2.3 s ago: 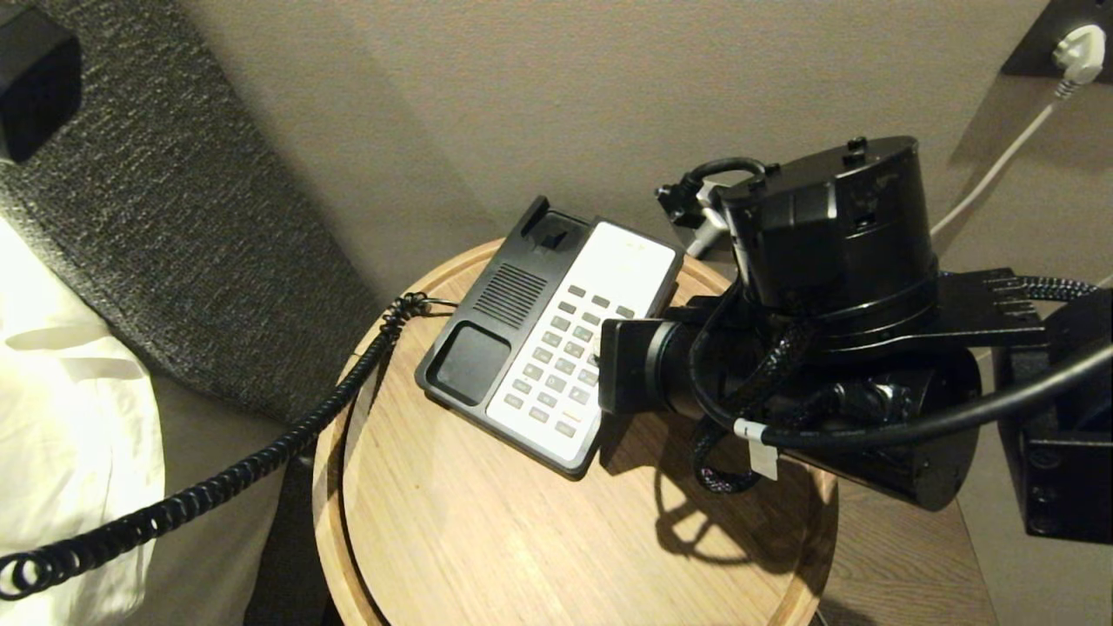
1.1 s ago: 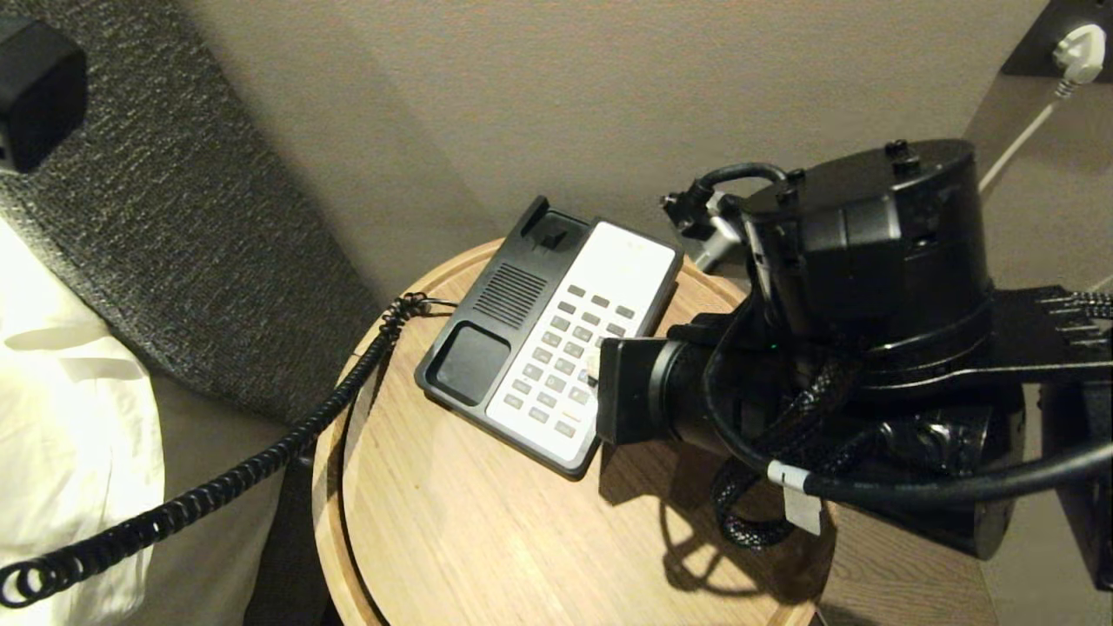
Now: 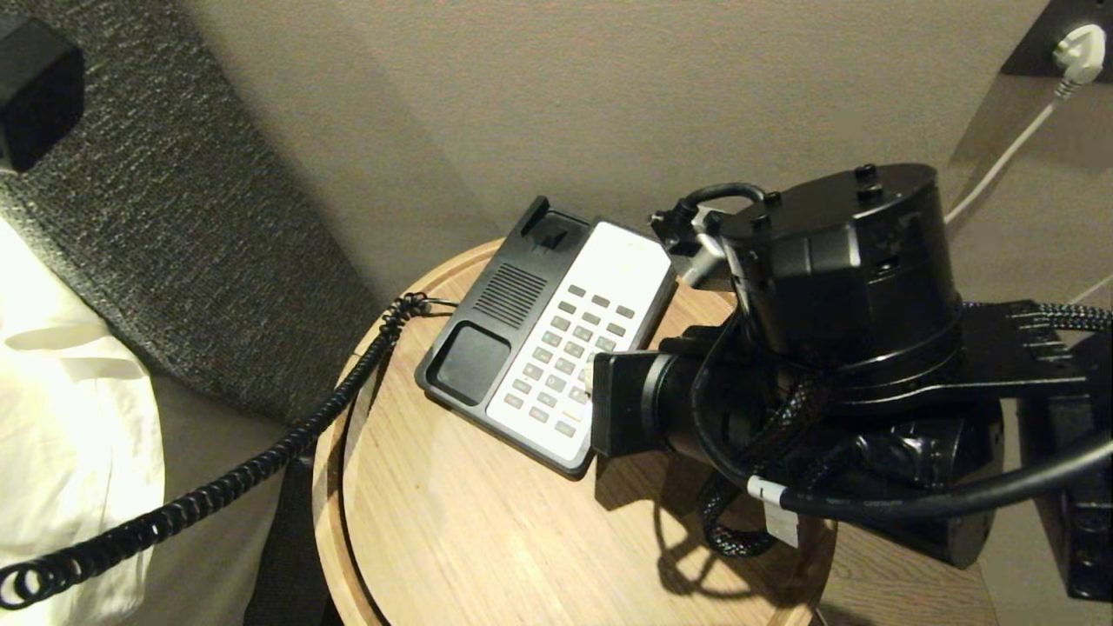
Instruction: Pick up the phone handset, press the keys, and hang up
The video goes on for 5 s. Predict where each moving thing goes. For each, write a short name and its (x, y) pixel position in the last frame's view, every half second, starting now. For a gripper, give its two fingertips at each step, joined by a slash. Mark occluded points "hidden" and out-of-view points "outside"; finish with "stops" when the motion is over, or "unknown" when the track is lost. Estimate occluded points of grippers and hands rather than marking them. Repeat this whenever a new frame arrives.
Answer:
robot's right gripper: (581, 362)/(584, 361) (580, 363)/(583, 362) (579, 366)/(582, 366) (577, 368)/(580, 368) (575, 360)/(578, 360) (563, 335)/(566, 335) (569, 331)/(572, 331) (568, 334)/(571, 334) (567, 339)/(569, 339) (572, 328)/(575, 328) (556, 352)/(558, 352)

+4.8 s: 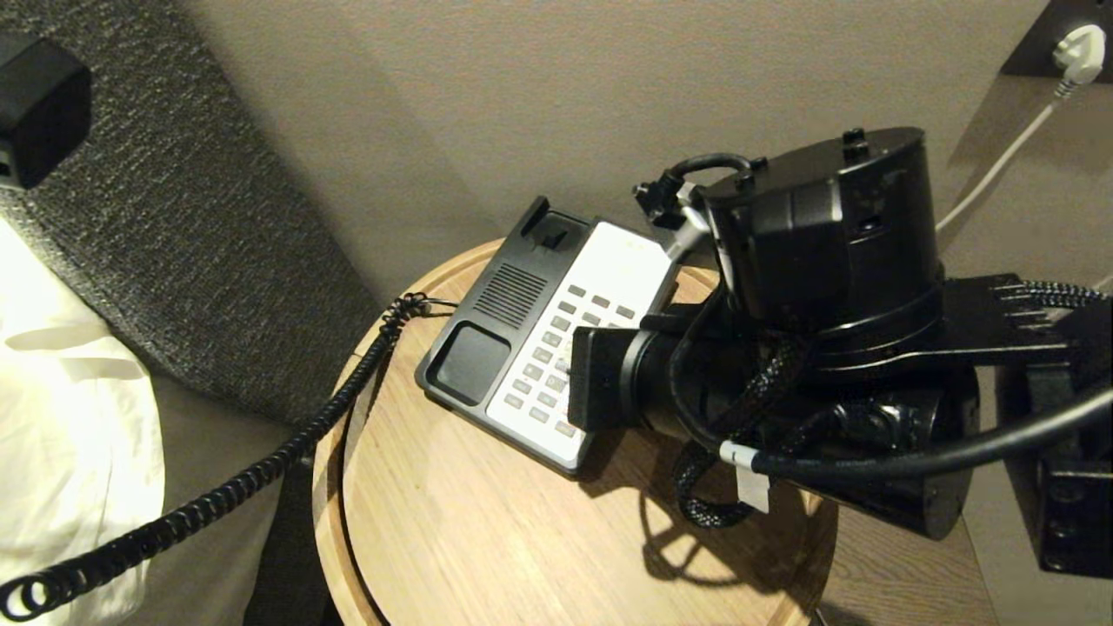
robot's right gripper: (561, 341)/(563, 341) (553, 359)/(555, 359) (545, 363)/(548, 363) (547, 367)/(550, 367) (548, 369)/(551, 369) (548, 375)/(550, 375) (547, 370)/(550, 370) (558, 341)/(561, 341) (573, 308)/(575, 308) (574, 315)/(577, 315) (573, 318)/(576, 318)

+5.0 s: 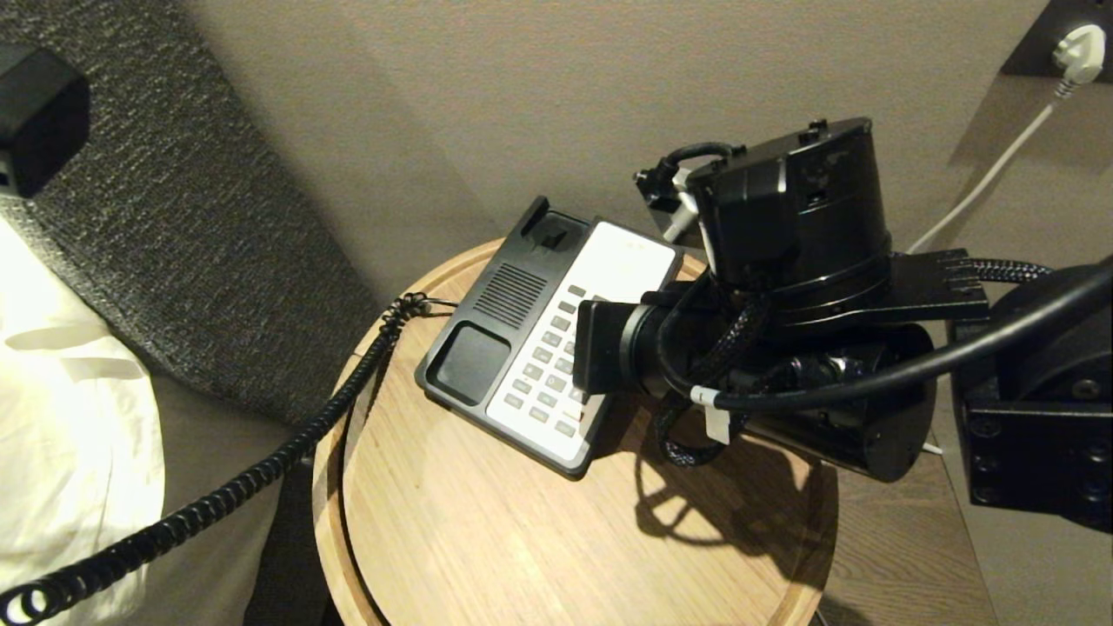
robot's right gripper: (573, 318)/(576, 318) (574, 320)/(577, 320) (575, 315)/(578, 315) (584, 309)/(587, 309) (600, 330)/(602, 330) (594, 342)/(597, 341) (589, 348)/(592, 348) (587, 347)/(589, 347) (580, 342)/(583, 342) (565, 353)/(567, 352) (552, 355)/(555, 354)

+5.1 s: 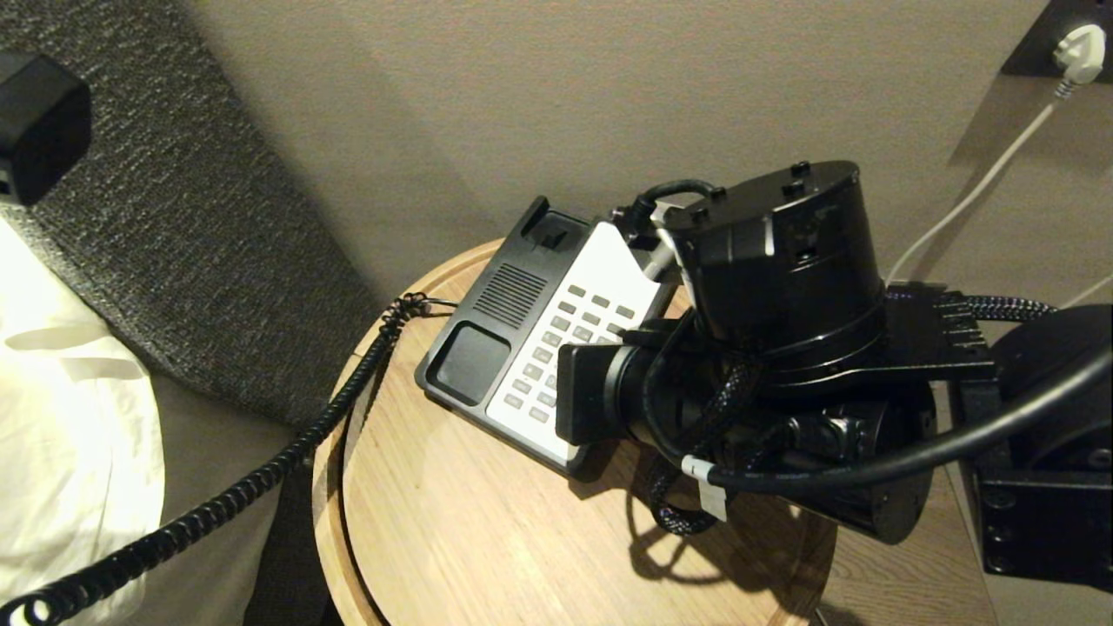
black phone handset: (37, 125) (36, 125) (35, 124) (35, 124) (36, 128) (44, 138) (107, 170) (309, 256) (485, 291) (503, 315) (495, 303)
robot's left gripper: outside outside outside outside outside outside (20, 292)/(6, 264) (309, 236)/(346, 250) (473, 270)/(513, 288) (492, 300)/(528, 319) (487, 283)/(523, 299)
robot's right gripper: (552, 355)/(555, 354) (555, 358)/(558, 358) (556, 359)/(558, 359) (556, 360)/(559, 359) (556, 351)/(559, 351) (568, 331)/(571, 331) (631, 285)/(633, 286) (726, 232)/(728, 233) (804, 227)/(806, 228) (829, 227)/(831, 228) (830, 230)/(832, 231)

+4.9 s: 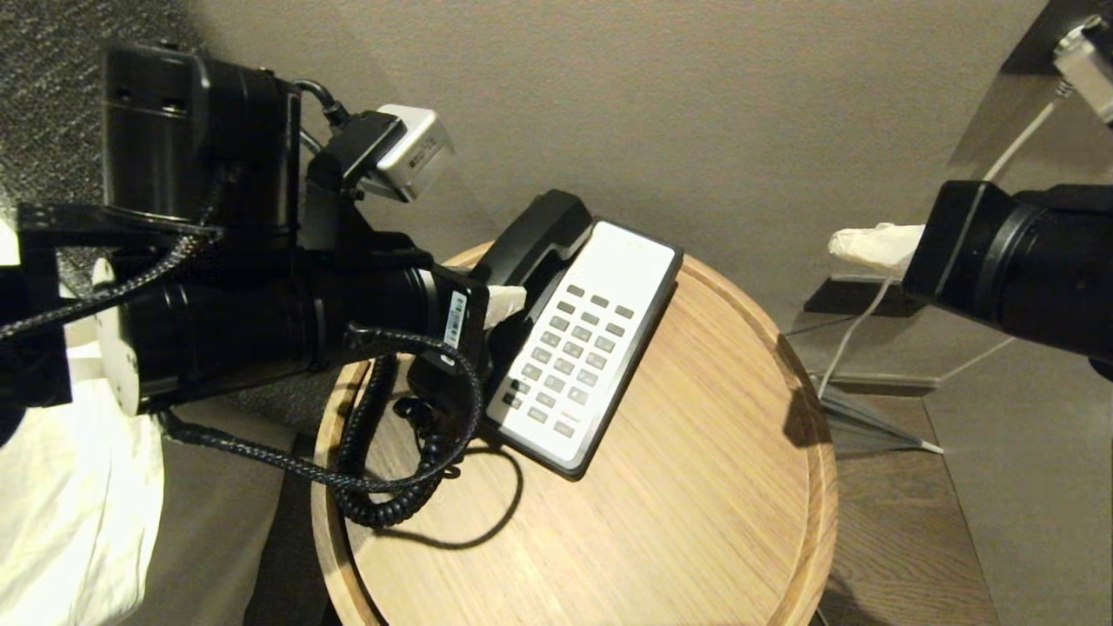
robot's left gripper: (487, 281)/(524, 297) (491, 287)/(527, 302) (488, 279)/(523, 293) (488, 280)/(523, 294) (489, 280)/(527, 295) (475, 252)/(548, 278) (445, 244)/(516, 264) (387, 257)/(390, 257) (239, 250)/(243, 249) (77, 333)/(82, 331) (22, 424)/(27, 421)
robot's right gripper: (830, 229)/(832, 230) (830, 227)/(833, 228) (828, 230)/(830, 231) (825, 233)/(827, 234) (825, 245)/(828, 245) (826, 249)/(829, 250) (831, 271)/(834, 271) (841, 293)/(843, 294) stops

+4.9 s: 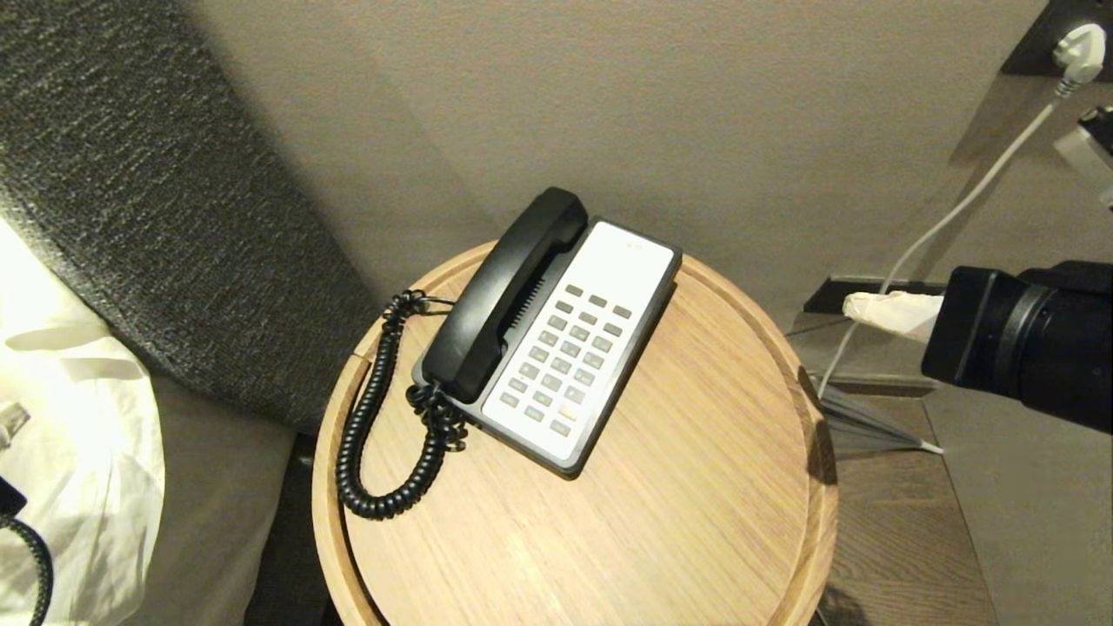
robot's left gripper: (23, 415)/(28, 413) (2, 499)/(8, 496) outside outside stops
robot's right gripper: (844, 292)/(846, 292) (842, 295)/(844, 296) (841, 295)/(843, 295) (839, 292)/(841, 292) (810, 308)/(812, 309) (759, 345)/(761, 345) (704, 340)/(707, 340) (618, 368)/(621, 368) (592, 388)/(595, 387) (578, 396)/(581, 395) (568, 393)/(571, 392)

